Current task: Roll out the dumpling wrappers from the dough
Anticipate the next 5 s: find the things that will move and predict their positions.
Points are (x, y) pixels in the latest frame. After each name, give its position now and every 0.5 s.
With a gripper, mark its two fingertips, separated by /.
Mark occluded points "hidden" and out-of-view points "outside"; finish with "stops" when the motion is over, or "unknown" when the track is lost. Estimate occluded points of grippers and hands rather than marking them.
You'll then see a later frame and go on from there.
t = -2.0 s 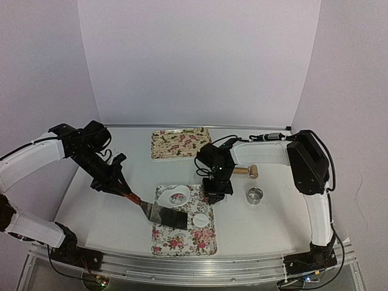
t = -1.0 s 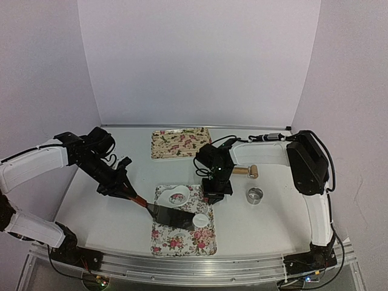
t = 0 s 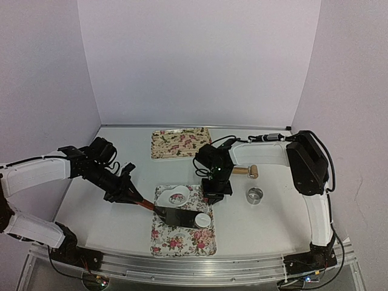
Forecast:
metal spatula with wooden handle: (174, 215) (177, 216) (178, 218) (178, 219) (177, 218) (174, 216) (169, 211) (169, 180) (169, 150) (168, 140) (167, 137)
round white dough wrapper: (203, 220) (203, 221) (203, 221) (203, 222) (202, 220) (200, 218) (194, 212) (191, 180) (189, 147) (187, 139) (186, 139)
left gripper: (139, 204)/(144, 199) (142, 206)/(147, 201) (143, 209)/(148, 204) (142, 211)/(147, 206) (139, 212)/(144, 207) (134, 211)/(139, 206) (131, 206)/(135, 200) (135, 177)/(139, 171) (140, 148)/(143, 143) (144, 138)/(147, 133) (147, 134)/(149, 129)
right gripper: (209, 204)/(212, 204) (208, 204)/(212, 204) (208, 204)/(212, 204) (208, 204)/(212, 204) (208, 204)/(212, 204) (209, 207)/(217, 206) (207, 194)/(222, 193) (225, 175)/(244, 177) (243, 156)/(265, 161) (248, 153)/(271, 159) (251, 152)/(274, 160)

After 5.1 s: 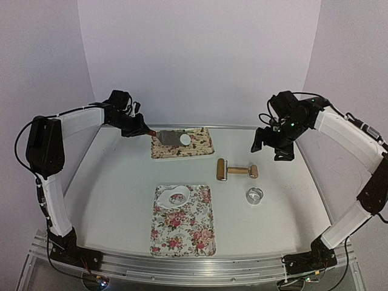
metal spatula with wooden handle: (167, 136) (169, 135) (162, 126) (145, 124) (120, 150) (119, 163) (121, 166) (122, 169) stops
left gripper: (147, 134)/(150, 129) (151, 132)/(153, 127) (145, 125)/(147, 120) (126, 125)/(128, 120) (100, 154)/(102, 149) (98, 171)/(101, 164) (99, 177)/(103, 169) (98, 183)/(103, 172) (80, 184)/(93, 164) (79, 157)/(82, 145) (79, 152)/(81, 141)
right gripper: (252, 152)/(275, 160) (252, 153)/(275, 161) (252, 153)/(275, 161) (255, 152)/(279, 159) (258, 153)/(282, 161) (259, 154)/(283, 162) (261, 156)/(285, 164) (263, 158)/(287, 165) (266, 157)/(289, 163) (281, 156)/(289, 162) (297, 157)/(301, 168)

